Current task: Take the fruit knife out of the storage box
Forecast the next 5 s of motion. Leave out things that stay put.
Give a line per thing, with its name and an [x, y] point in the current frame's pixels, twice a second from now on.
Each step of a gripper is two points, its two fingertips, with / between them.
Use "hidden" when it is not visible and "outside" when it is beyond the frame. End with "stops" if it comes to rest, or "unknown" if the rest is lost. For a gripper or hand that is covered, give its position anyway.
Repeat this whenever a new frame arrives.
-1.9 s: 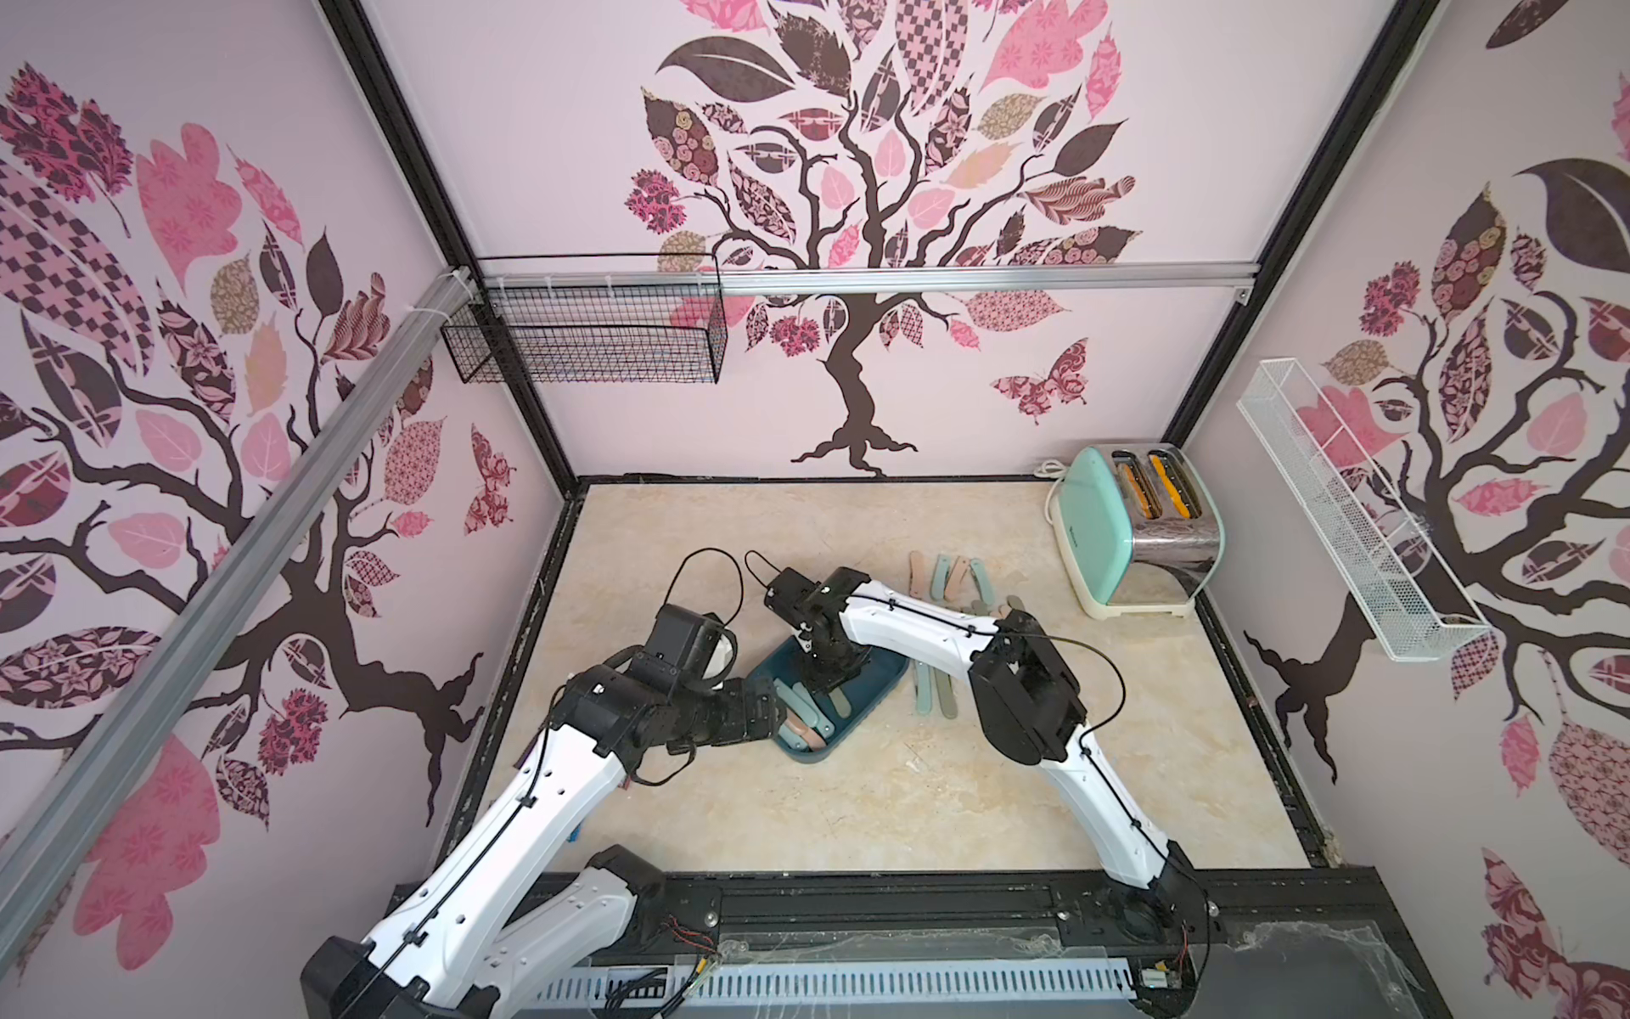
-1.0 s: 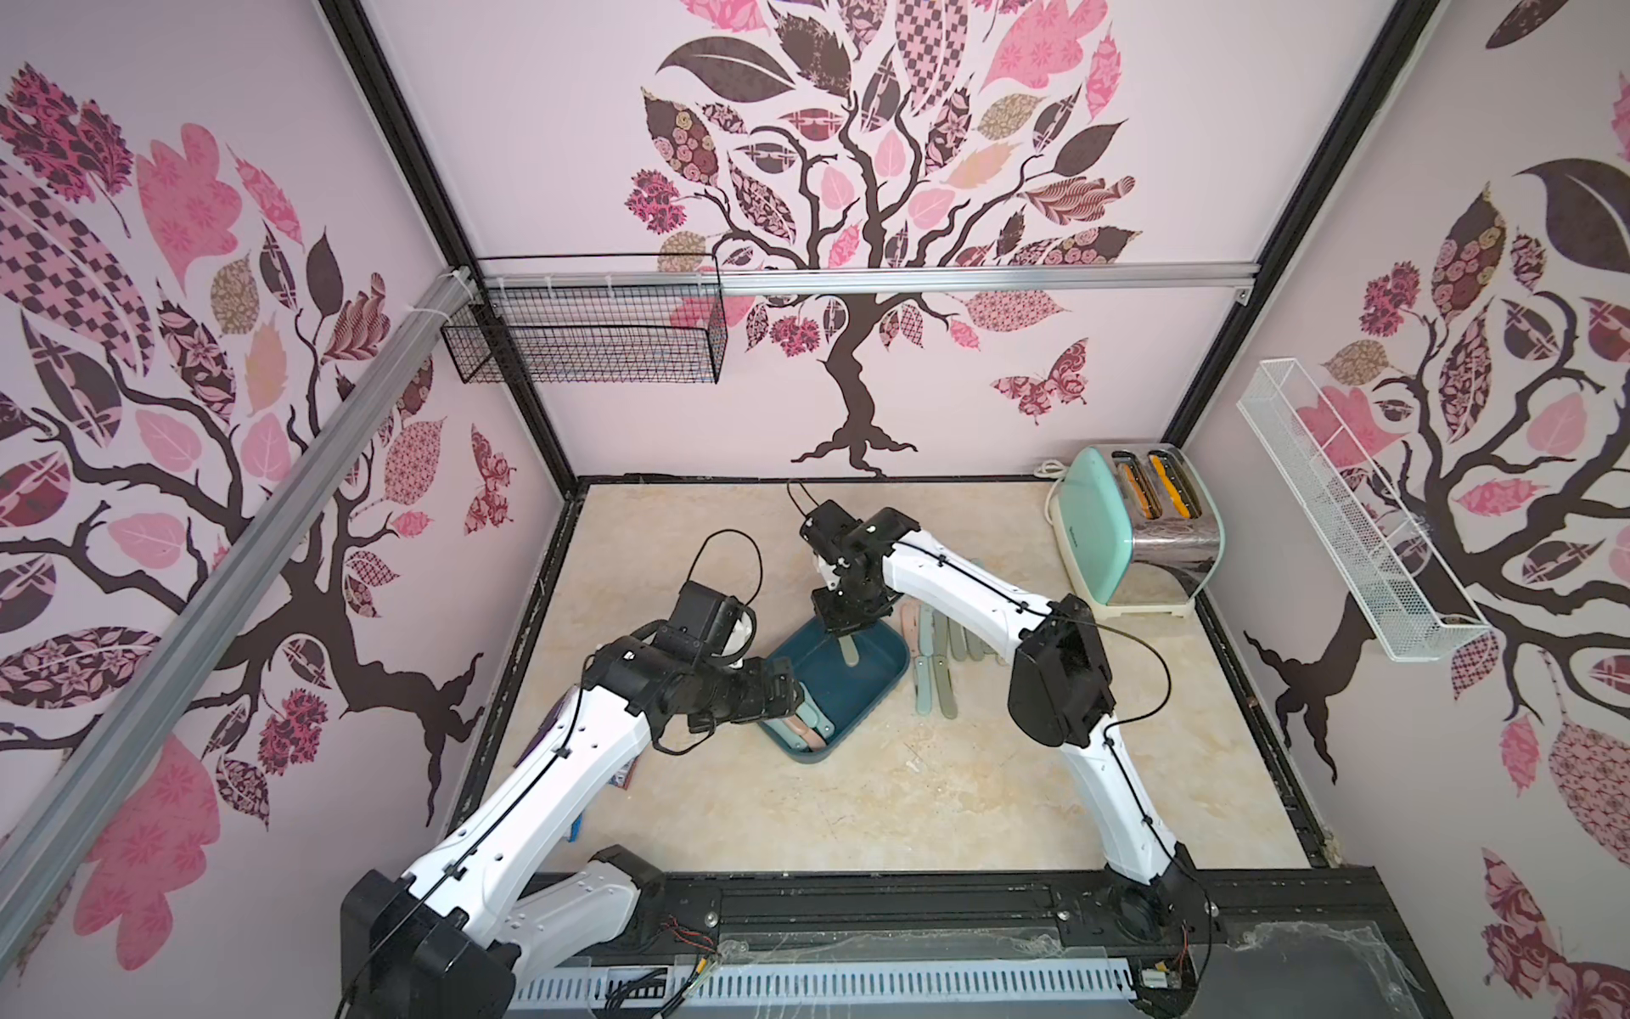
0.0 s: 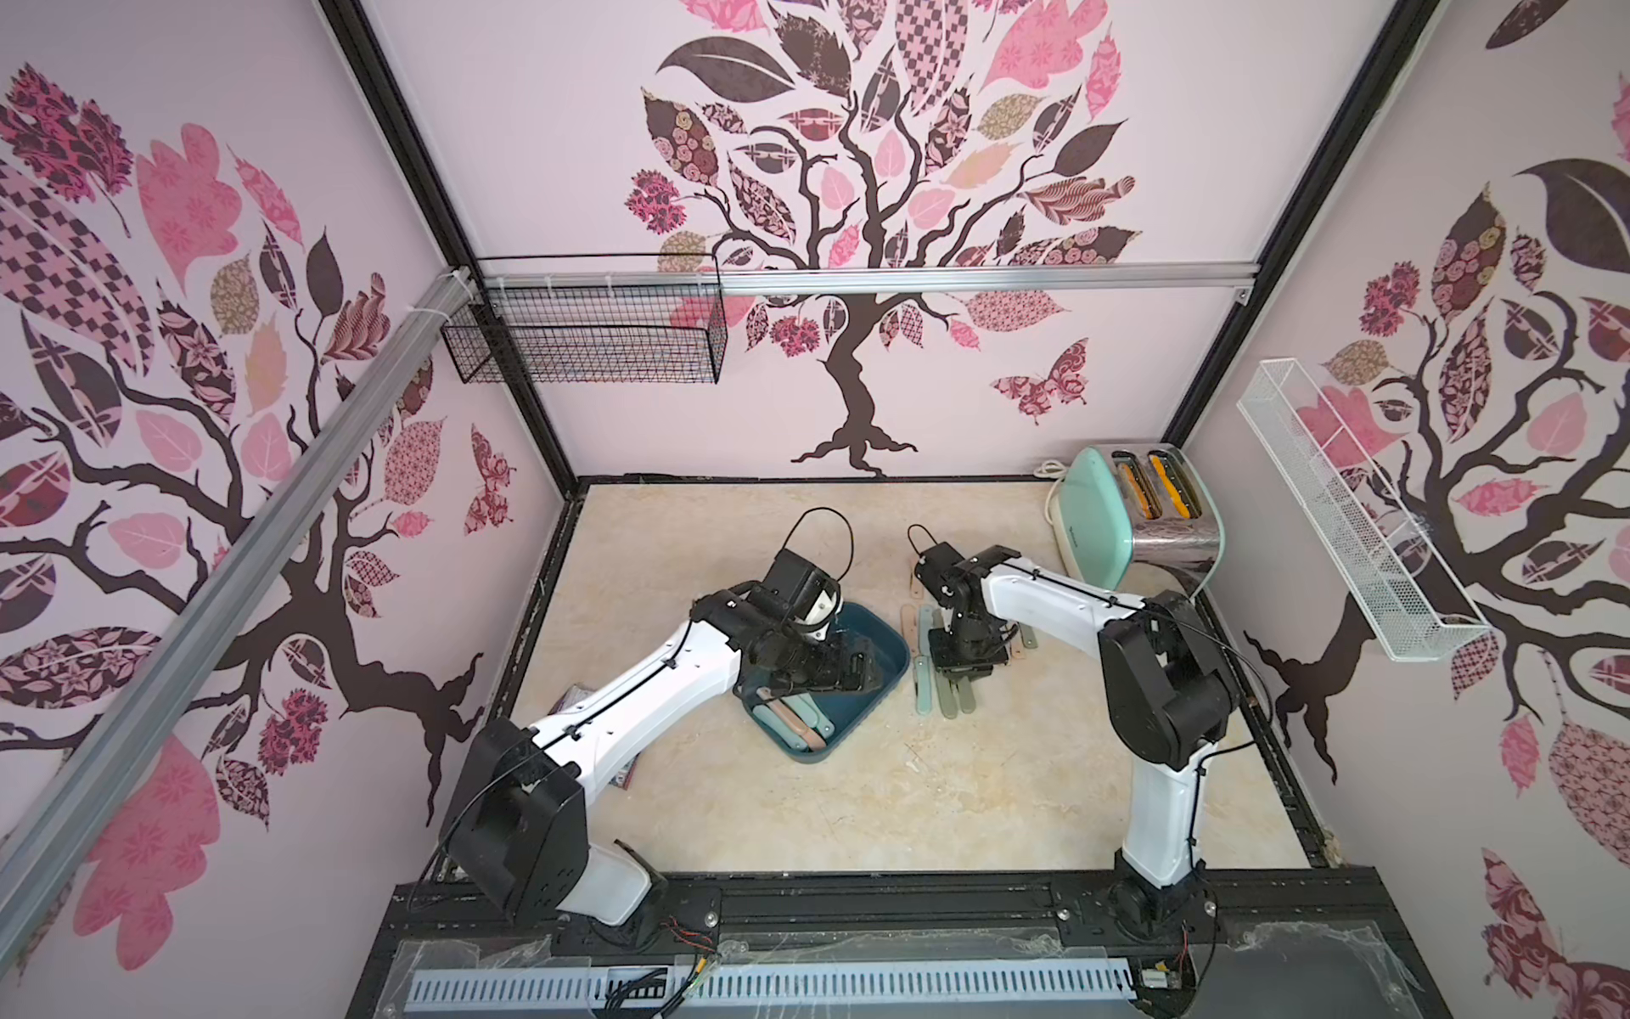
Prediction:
robot's left gripper: [820, 683]/[879, 680] [820, 683]/[879, 680] [810, 686]/[870, 683] [800, 687]/[860, 685] [798, 690]/[858, 687] [798, 690]/[858, 688] [762, 680]/[826, 678] [702, 714]/[769, 705] [686, 733]/[755, 722] stops
robot's right gripper: [956, 680]/[966, 679] [956, 683]/[971, 681] [945, 634]/[946, 634] [939, 650]/[940, 650] [938, 653]/[938, 653] [940, 659]/[941, 659] [873, 632]/[900, 627] [804, 697]/[827, 685] [801, 711]/[808, 707] [790, 710]/[803, 702] [796, 702]/[811, 693]

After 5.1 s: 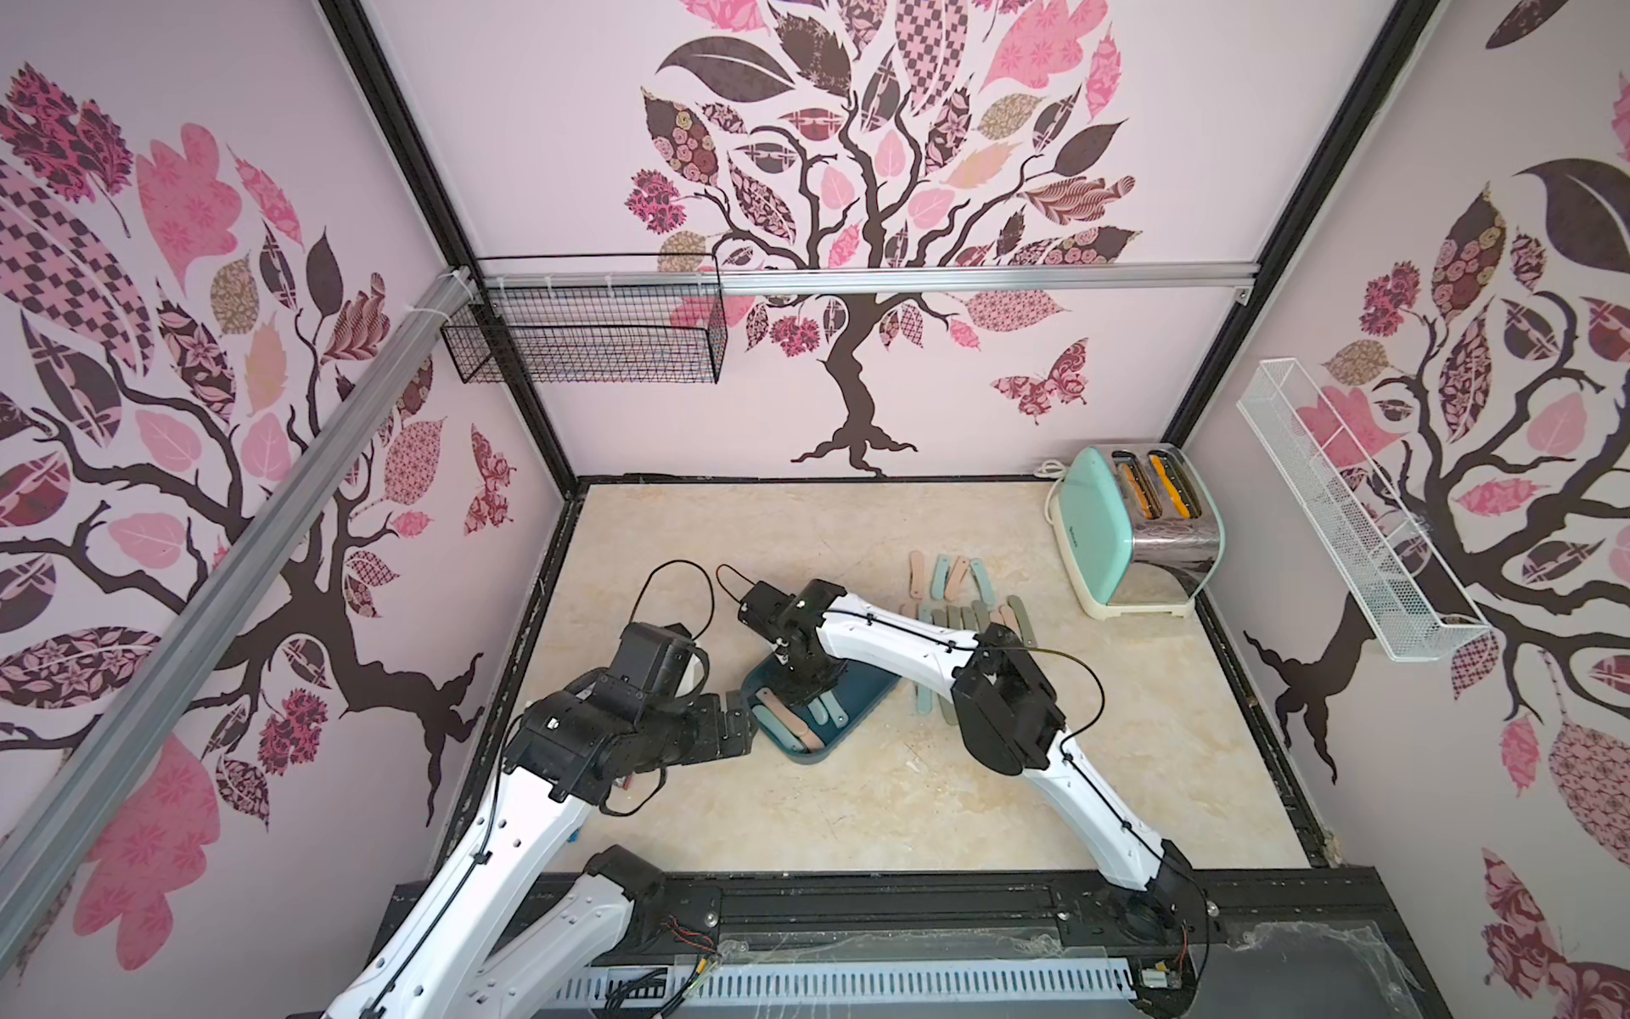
mint fruit knife: [812, 703] [817, 699] [830, 677] [873, 638] [973, 658] [994, 687] [991, 692] [991, 690] [991, 690] [991, 690] hidden
robot's left gripper: [686, 737]/[755, 725] [686, 738]/[756, 725] [696, 717]/[765, 705] [738, 687]/[802, 675] [832, 661]/[893, 660] [855, 662]/[916, 664] [853, 664]/[914, 667] [842, 661]/[904, 665] [776, 667]/[839, 664] [729, 696]/[797, 692] [706, 718]/[776, 712]
robot's right gripper: [801, 699]/[812, 692] [807, 695]/[813, 691] [814, 673]/[823, 669] [860, 625]/[870, 622] [970, 654]/[981, 653] [986, 688]/[996, 688] [981, 689]/[995, 689] [979, 661]/[997, 661] [906, 626]/[925, 624] [836, 672]/[856, 665] [821, 688]/[844, 679]

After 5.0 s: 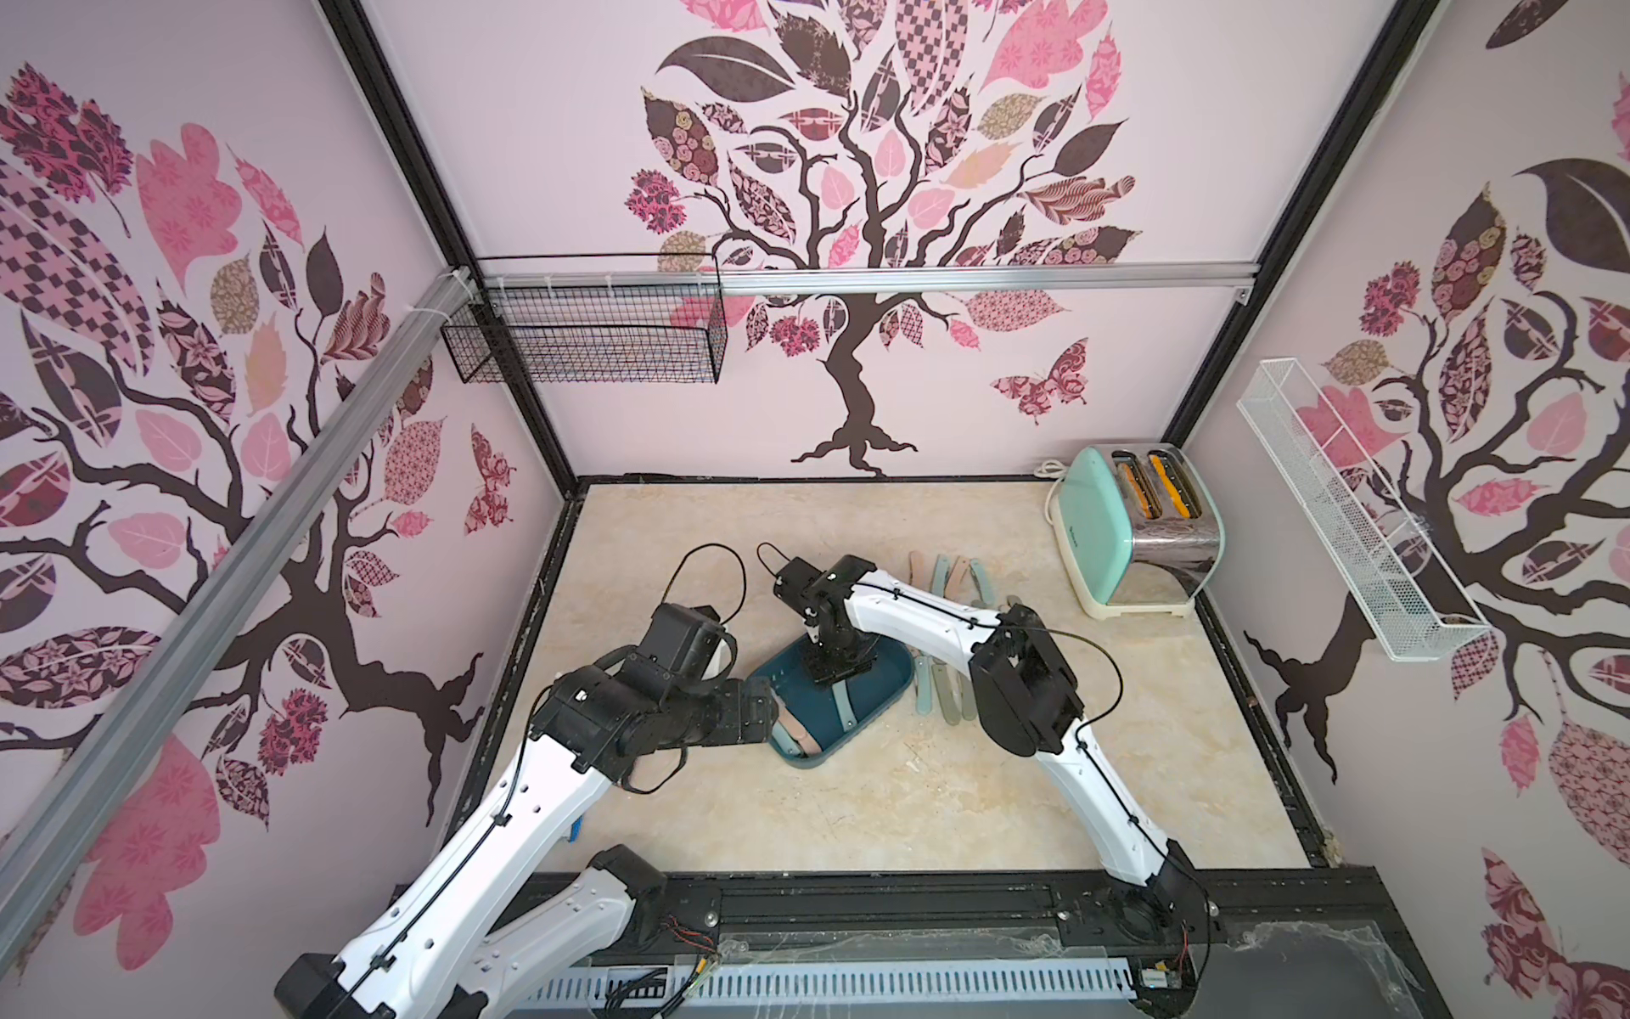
mint fruit knife: [843, 701] [846, 695] [841, 664] [879, 655] [961, 653] [1006, 687] [1005, 694] [1003, 695] [1003, 695] hidden hidden
robot's left gripper: [706, 718]/[776, 712] [707, 719]/[777, 713] [719, 705]/[788, 700] [759, 677]/[824, 675] [854, 653]/[916, 661] [875, 666]/[936, 679] [869, 671]/[930, 684] [859, 668]/[921, 680] [787, 665]/[852, 671] [702, 711]/[774, 708] [666, 732]/[741, 725]
robot's right gripper: [821, 688]/[844, 679] [829, 683]/[838, 679] [821, 643]/[830, 640] [856, 632]/[865, 629] [960, 631]/[970, 631] [996, 668]/[1006, 669] [994, 674]/[1009, 675] [992, 657]/[1012, 658] [891, 621]/[909, 618] [794, 693]/[811, 684] [776, 701]/[795, 691]

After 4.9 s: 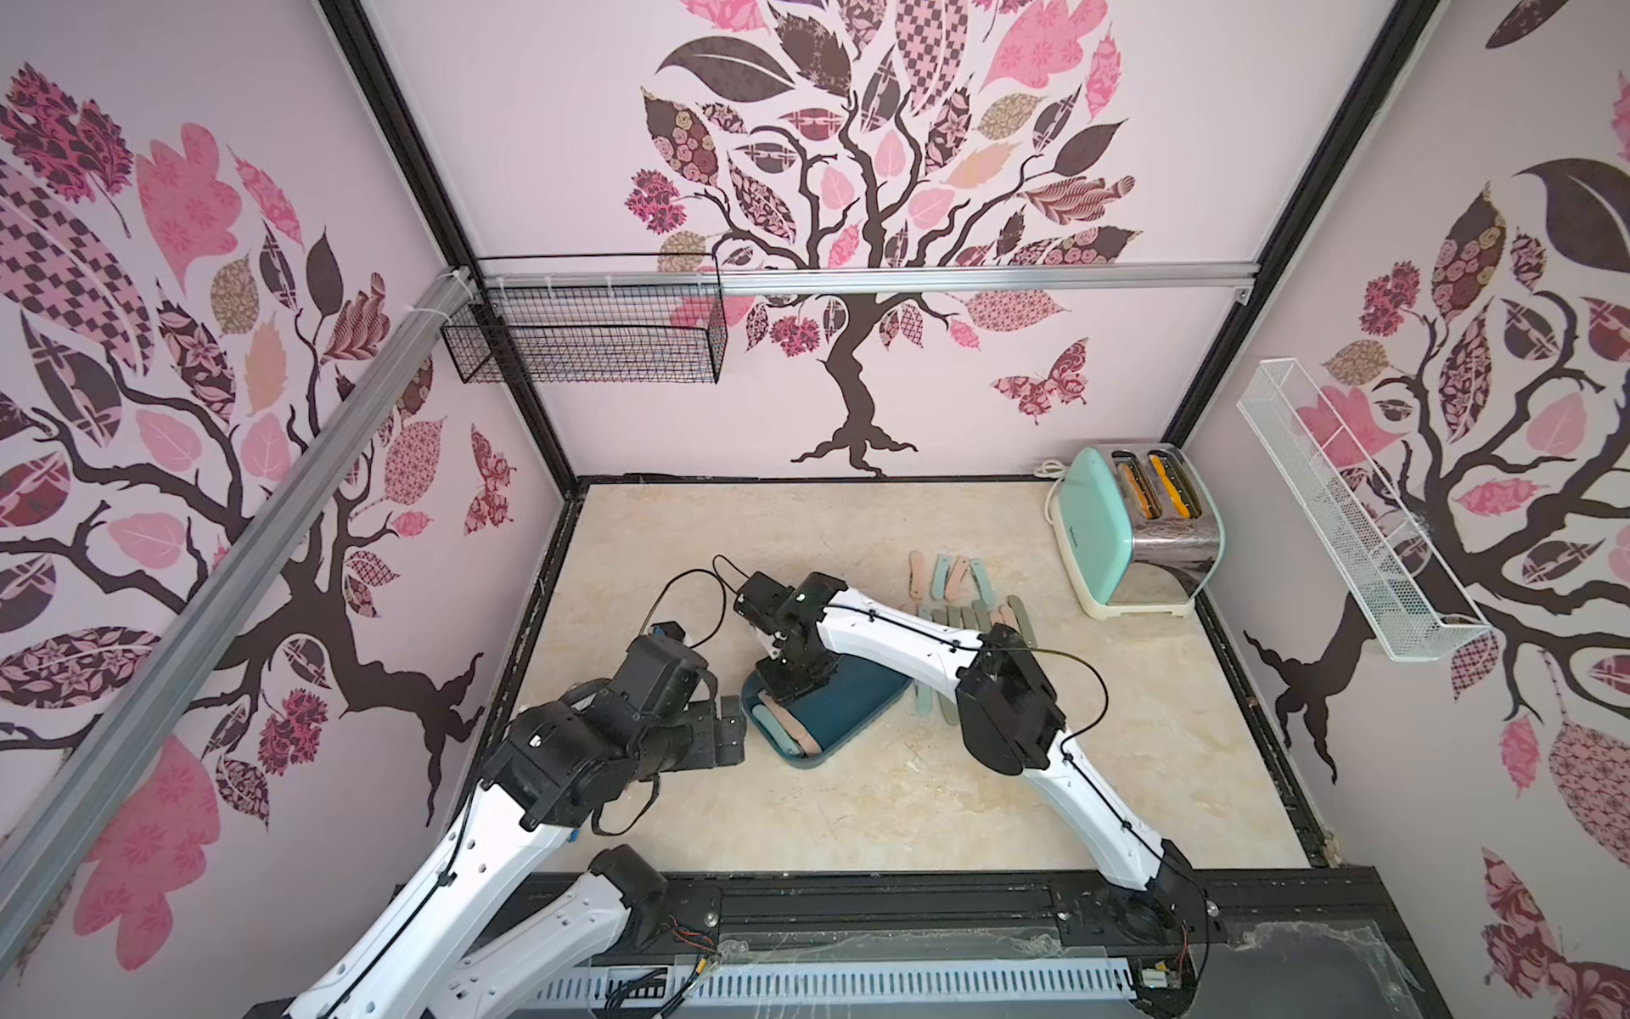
pink fruit knife: [792, 723] [792, 723] [792, 723] [807, 707] [823, 691] [838, 675] [925, 675] [1011, 675] [1025, 692] stops
robot's left gripper: [668, 730]/[744, 724] [663, 734]/[739, 728] [664, 735]/[740, 729] [665, 738]/[741, 732] [670, 738]/[745, 732] [691, 727]/[764, 722] [761, 684]/[829, 685] [867, 672]/[931, 687] [880, 674]/[943, 692] [877, 677]/[940, 696] [826, 657]/[889, 669]
robot's right gripper: [779, 702]/[797, 692] [785, 701]/[804, 690] [785, 689]/[806, 679] [780, 723]/[800, 712] [793, 706]/[799, 703] [830, 676]/[834, 674] [869, 632]/[874, 631] [1005, 673]/[1010, 673] [1020, 695]/[1025, 696] [1018, 685]/[1037, 687] [972, 634]/[990, 634]

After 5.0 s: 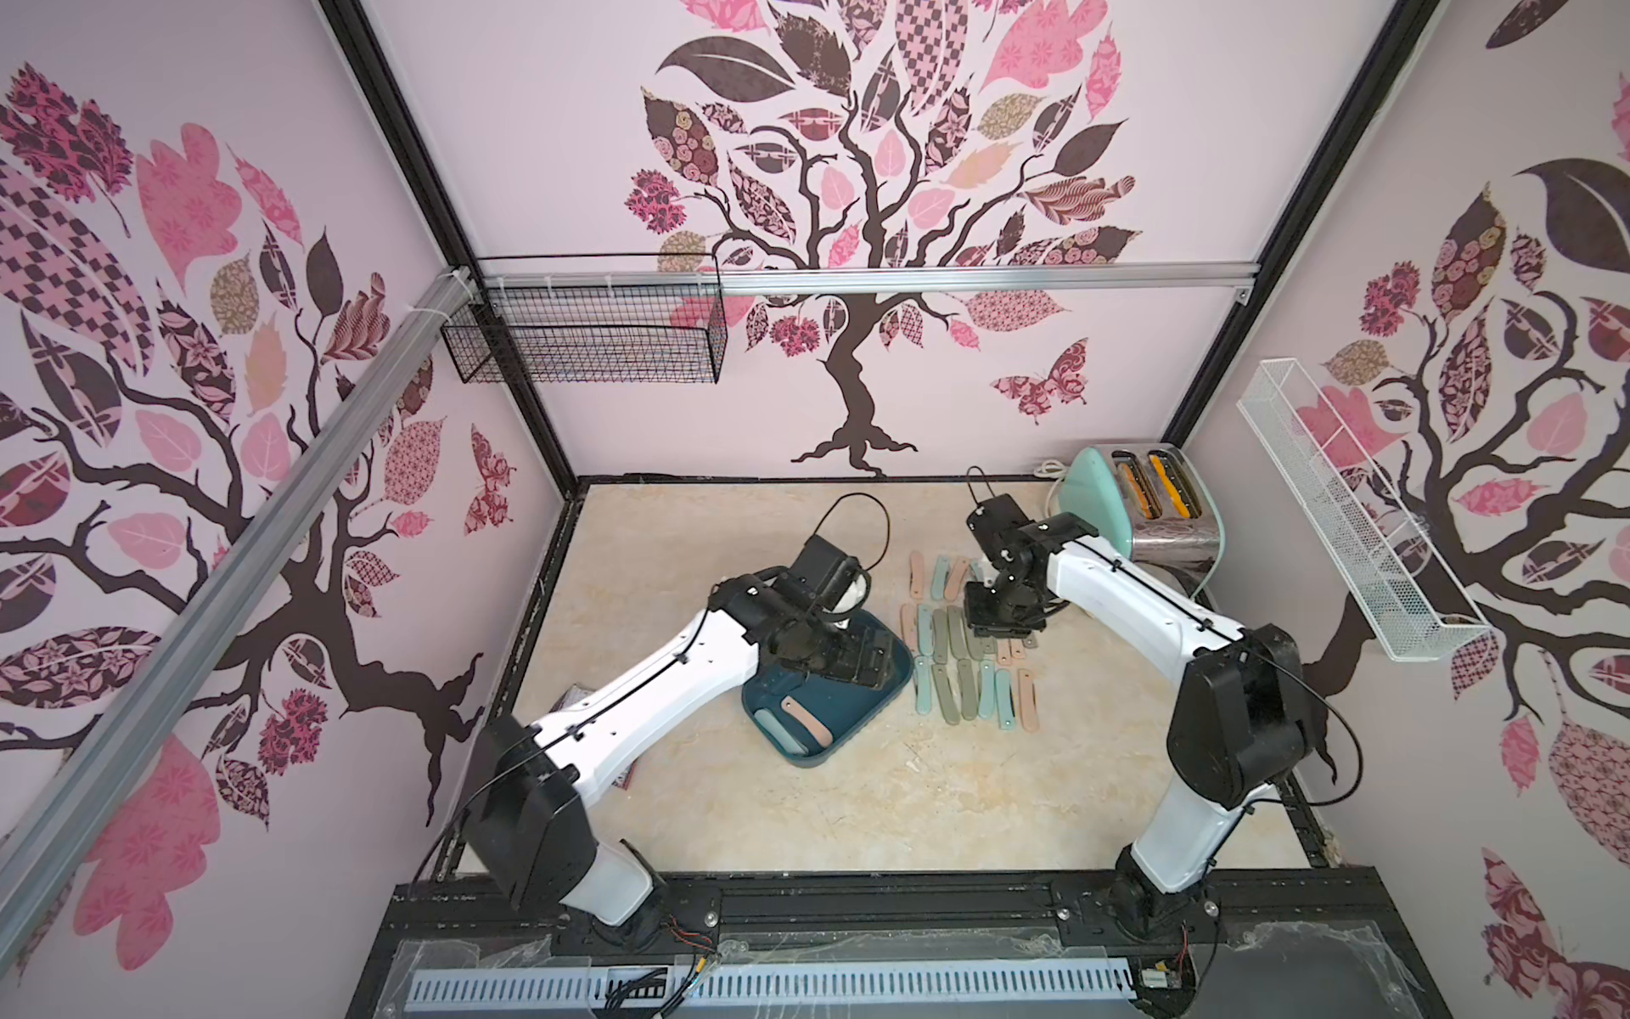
pink fruit knife: [807, 721] [807, 721] [807, 721] [807, 721] [807, 721] [812, 720] [826, 708] [855, 669] [940, 642] [1055, 676] [1059, 692]
robot's left gripper: [826, 657]/[889, 669] [724, 684]/[795, 688] [647, 738]/[724, 732] [646, 744]/[723, 736] [654, 743]/[730, 736] [656, 745]/[733, 738] [661, 743]/[737, 738] [712, 709]/[785, 713] [824, 652]/[889, 665] [885, 655]/[947, 671] [873, 660]/[935, 677]
robot's right gripper: [972, 634]/[990, 634] [818, 669]/[834, 663] [792, 709]/[809, 698] [797, 708]/[817, 695] [799, 705]/[818, 692] [794, 727]/[819, 709] [814, 707]/[821, 702] [836, 657]/[844, 653] [939, 626]/[948, 625] [1055, 677]/[1065, 677] [1047, 685]/[1057, 686]

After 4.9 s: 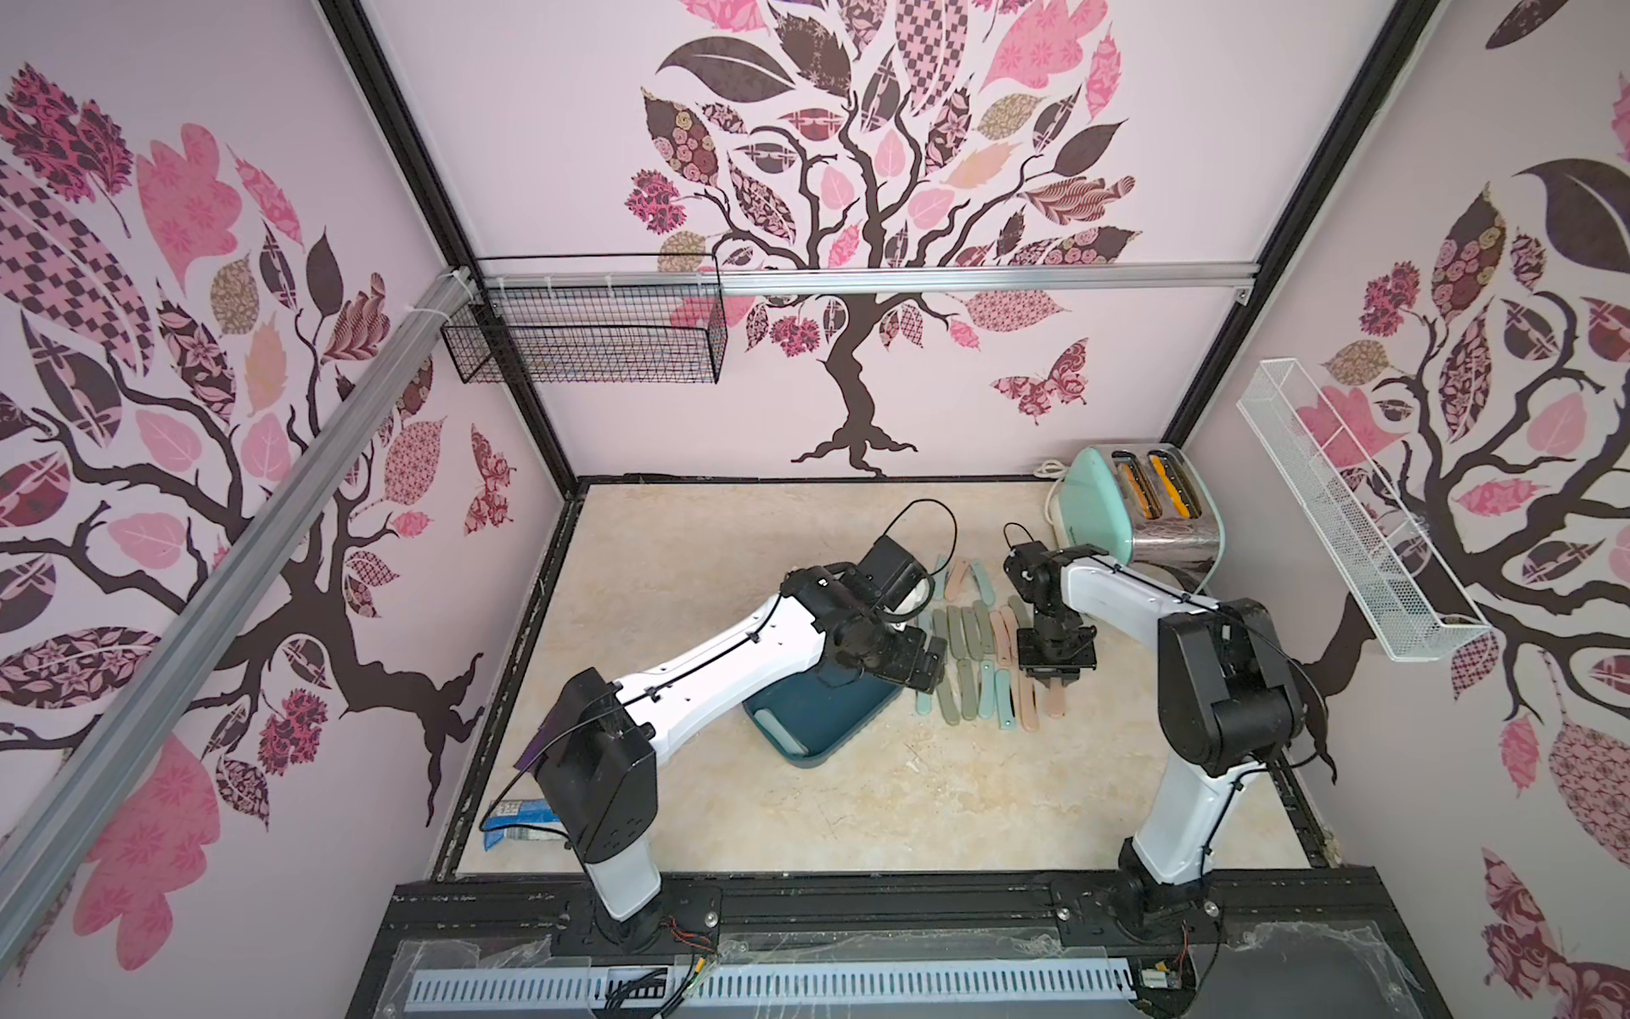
mint fruit knife: [779, 731] [779, 731] [779, 731] [779, 731] [794, 729] [809, 716] [833, 684] [867, 620] [892, 584] [885, 586] [879, 588]
robot's left gripper: [877, 658]/[939, 675] [830, 663]/[893, 670] [731, 682]/[802, 680] [637, 746]/[716, 734] [636, 747]/[716, 737] [640, 747]/[720, 738] [665, 725]/[743, 719] [734, 671]/[805, 671] [763, 648]/[833, 650] [745, 659]/[816, 662] [728, 665]/[801, 666]
robot's right gripper: [1049, 684]/[1059, 684] [1025, 653]/[1057, 654] [844, 671]/[871, 660] [775, 723]/[800, 709] [767, 721]/[790, 708] [789, 703]/[795, 700] [816, 679]/[821, 677] [852, 589]/[858, 588] [877, 570]/[882, 571] [880, 562]/[891, 564] [884, 571]/[897, 572]

